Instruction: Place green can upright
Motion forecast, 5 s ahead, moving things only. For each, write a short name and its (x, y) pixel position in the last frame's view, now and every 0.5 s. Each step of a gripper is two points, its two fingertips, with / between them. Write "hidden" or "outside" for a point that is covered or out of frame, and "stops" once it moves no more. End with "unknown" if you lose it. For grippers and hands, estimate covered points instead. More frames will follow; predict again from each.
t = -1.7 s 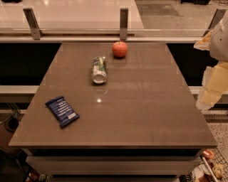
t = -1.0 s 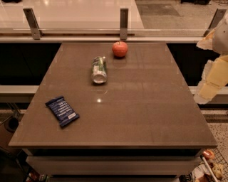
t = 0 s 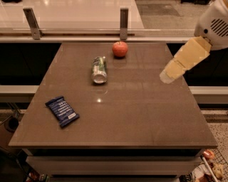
robot gripper: (164, 79)/(199, 44) (150, 73)/(194, 47) (144, 68)/(193, 46) (139, 62)/(191, 45) (127, 56)/(185, 45) (114, 55)/(173, 49) (102, 54)/(159, 55) (93, 56)/(147, 60) (89, 61)/(140, 65) (87, 65)/(137, 63) (88, 63)/(136, 56)

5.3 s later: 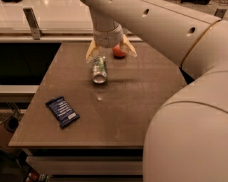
robot gripper: (87, 63)/(136, 56) (84, 59)/(131, 54) (79, 56)/(125, 53) (79, 60)/(126, 60) (81, 67)/(128, 68) (79, 68)/(126, 67) (78, 68)/(124, 66) (87, 71)/(113, 70) (90, 71)/(109, 70) stops

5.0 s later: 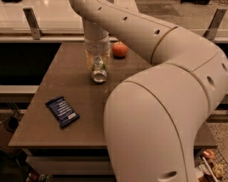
green can: (99, 69) (102, 69) (109, 67) (119, 63) (130, 57) (134, 48) (136, 38) (136, 35) (136, 34) (135, 34) (134, 35)
robot gripper: (90, 71)/(108, 70) (94, 70)/(111, 69) (101, 68)/(118, 67) (110, 64)/(128, 63) (120, 58)/(139, 56) (124, 50)/(143, 46) (126, 40)/(143, 37) (128, 38)/(143, 34) (128, 38)/(141, 32) (128, 39)/(139, 32) (129, 41)/(137, 32)

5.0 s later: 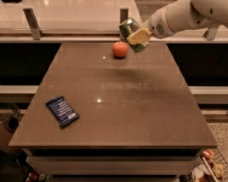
green can: (134, 35) (132, 40) (130, 47) (124, 49) (120, 49) (115, 47) (115, 47) (114, 48) (115, 49) (117, 50) (117, 52)
robot gripper: (129, 41)/(137, 32) (128, 46)/(135, 36) (126, 53)/(133, 43) (121, 56)/(128, 45) (116, 55)/(123, 45) (112, 53)/(120, 43) (112, 53)/(120, 42) (110, 53)/(119, 43) (111, 54)/(120, 44) (113, 56)/(122, 46) (113, 58)/(121, 48)

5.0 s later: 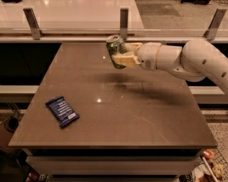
green can: (117, 52) (115, 53) (110, 55) (109, 57) (108, 61) (107, 62) (107, 62) (107, 62) (107, 60) (107, 58) (108, 55)
robot gripper: (113, 58)/(121, 48) (110, 60)/(119, 49) (106, 61)/(114, 51) (105, 64)/(113, 53) (104, 66)/(112, 57) (103, 67)/(111, 58) (103, 68)/(111, 58) (103, 67)/(111, 58) (103, 65)/(111, 56) (103, 64)/(111, 54) (104, 61)/(113, 52)

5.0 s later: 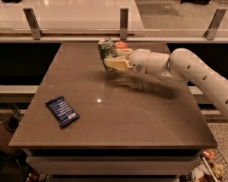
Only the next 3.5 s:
green can: (108, 55) (109, 57) (111, 59) (111, 61) (110, 60) (109, 60) (99, 62) (89, 63)
robot gripper: (104, 61)/(113, 52) (105, 63)/(114, 53) (107, 66)/(116, 56) (107, 67)/(115, 57) (106, 66)/(114, 57) (105, 66)/(114, 57) (103, 72)/(118, 54) (102, 77)/(123, 51)

